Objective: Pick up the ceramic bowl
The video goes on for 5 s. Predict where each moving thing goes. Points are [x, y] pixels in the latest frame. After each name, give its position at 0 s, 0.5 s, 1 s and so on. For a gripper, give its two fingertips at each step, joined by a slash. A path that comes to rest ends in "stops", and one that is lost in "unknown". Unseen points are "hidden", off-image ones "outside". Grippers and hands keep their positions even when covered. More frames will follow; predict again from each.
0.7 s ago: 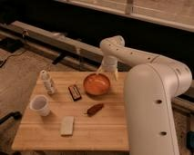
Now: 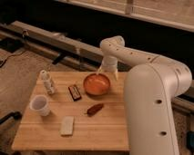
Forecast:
orange ceramic bowl: [97, 84] [97, 84] [97, 84] [97, 84] [97, 84] [97, 84] [96, 84] [94, 83] [95, 81] [99, 73] [100, 69]
robot's right gripper: [115, 83]/[97, 78] [115, 83]/[97, 78] [115, 83]/[97, 78] [115, 83]/[97, 78] [115, 83]/[97, 78] [113, 86]/[96, 81] [110, 93]/[95, 87] [105, 92]/[99, 89] [105, 87]/[104, 87] [110, 81]/[109, 80] [110, 78]/[110, 77]

